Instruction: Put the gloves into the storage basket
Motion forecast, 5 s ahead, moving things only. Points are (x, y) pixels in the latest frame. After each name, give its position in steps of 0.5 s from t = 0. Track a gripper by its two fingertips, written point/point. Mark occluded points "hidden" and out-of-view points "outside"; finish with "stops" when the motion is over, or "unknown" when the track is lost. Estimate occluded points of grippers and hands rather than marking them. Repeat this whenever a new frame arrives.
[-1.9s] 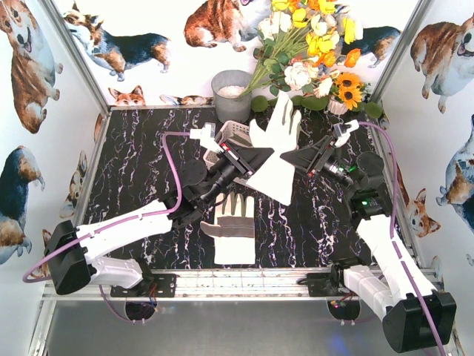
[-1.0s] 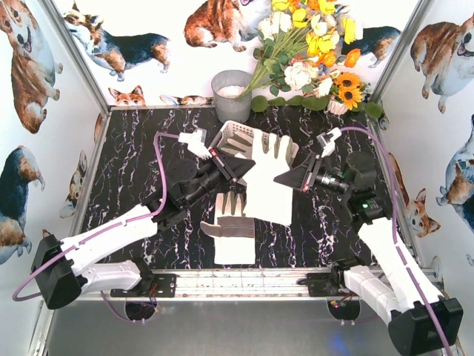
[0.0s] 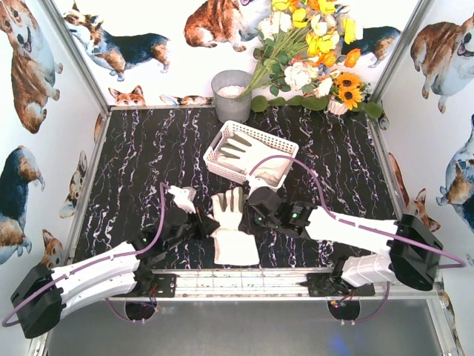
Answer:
robot's left gripper: (219, 223)/(219, 223) (216, 220)/(216, 220) (217, 221)/(217, 221) (217, 222)/(217, 222) (215, 220)/(215, 220) (214, 221)/(214, 221) (214, 221)/(214, 221) (213, 221)/(213, 221) (215, 221)/(215, 221) (200, 218)/(210, 218) (197, 226)/(201, 225)
robot's right gripper: (241, 227)/(241, 227) (239, 224)/(239, 224) (239, 226)/(239, 226) (239, 229)/(243, 228) (251, 226)/(262, 224) (247, 238)/(254, 237) (247, 241)/(249, 241) (248, 237)/(248, 237) stops

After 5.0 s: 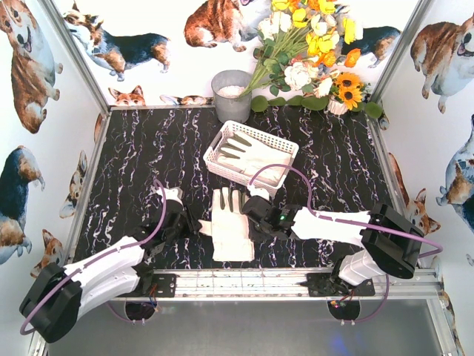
white work glove with green finger sides: (231, 226) (233, 225) (235, 226) (235, 226) (235, 226) (235, 226) (238, 226) (240, 226) (242, 228) (244, 228) (247, 226)
white work glove with grey palm band: (233, 227) (234, 226) (235, 227) (236, 227) (236, 227) (236, 227) (238, 226) (240, 227) (242, 229) (244, 229) (247, 227)
robot's left gripper: (196, 226)/(201, 225) (203, 224)/(206, 223) (201, 224)/(210, 221) (200, 206)/(211, 204) (218, 213)/(223, 212) (218, 217)/(222, 216) (224, 217)/(226, 217) (226, 218)/(228, 218) (224, 221)/(229, 221) (220, 219)/(241, 231) (234, 239)/(250, 260)
robot's right gripper: (250, 236)/(250, 236) (252, 236)/(252, 236) (253, 235)/(256, 234) (258, 220)/(272, 218) (262, 229)/(274, 230) (261, 231)/(273, 233) (256, 239)/(266, 242) (252, 241)/(260, 245) (256, 245)/(256, 245) (260, 239)/(260, 239) (262, 235)/(262, 235)

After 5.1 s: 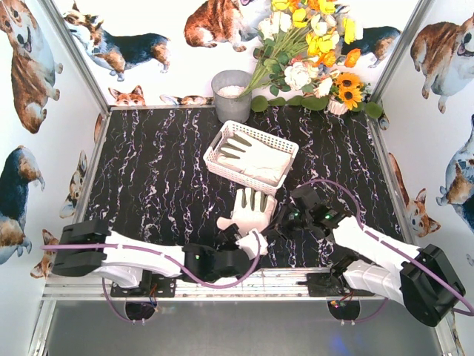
white work glove with green finger sides: (248, 225) (249, 225) (249, 226) (251, 228) (251, 217) (250, 174) (256, 166) (252, 158) (251, 155) stops
white work glove with grey palm band: (248, 226) (249, 226) (249, 227) (250, 228) (250, 218) (250, 176) (255, 168) (252, 160) (251, 157) stops
robot's left gripper: (235, 237)/(251, 259) (247, 243)/(247, 243) (247, 241)/(247, 241) (251, 244)/(251, 244) (253, 241)/(253, 241) (259, 208)/(269, 216) (211, 174)/(235, 181) (176, 166)/(200, 168) (175, 168)/(199, 170) stops
robot's right gripper: (261, 235)/(261, 235) (259, 232)/(260, 233) (255, 223)/(266, 238) (253, 225)/(263, 237) (253, 220)/(254, 220) (251, 184)/(251, 184) (258, 172)/(258, 172) (257, 160)/(257, 160) (255, 158)/(255, 158) (258, 157)/(258, 157) (260, 153)/(260, 152)

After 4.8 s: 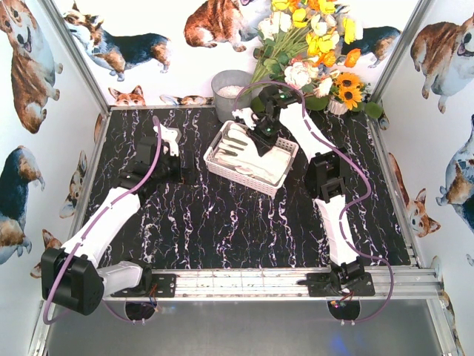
robot's left gripper: (175, 171)/(198, 173) (175, 171)/(199, 173) (177, 171)/(200, 173) (181, 170)/(203, 173) (210, 165)/(228, 166) (223, 154)/(239, 154) (213, 144)/(227, 144) (209, 152)/(215, 152) stops
robot's right gripper: (260, 155)/(260, 154) (261, 150)/(261, 149) (260, 144)/(261, 144) (263, 145)/(263, 145) (263, 146)/(264, 144) (259, 140)/(262, 136) (257, 140)/(258, 139) (255, 142)/(255, 141) (254, 142)/(254, 140) (250, 144)/(253, 129) (247, 135)/(253, 119)

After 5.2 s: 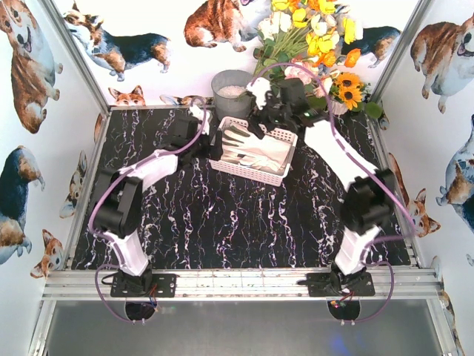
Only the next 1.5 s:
robot's left gripper: (202, 148)/(222, 151) (137, 163)/(160, 156) (121, 189)/(144, 179) (135, 171)/(159, 167)
robot's right gripper: (248, 128)/(260, 112) (304, 148)/(325, 150) (318, 181)/(342, 184) (308, 177)/(332, 176)

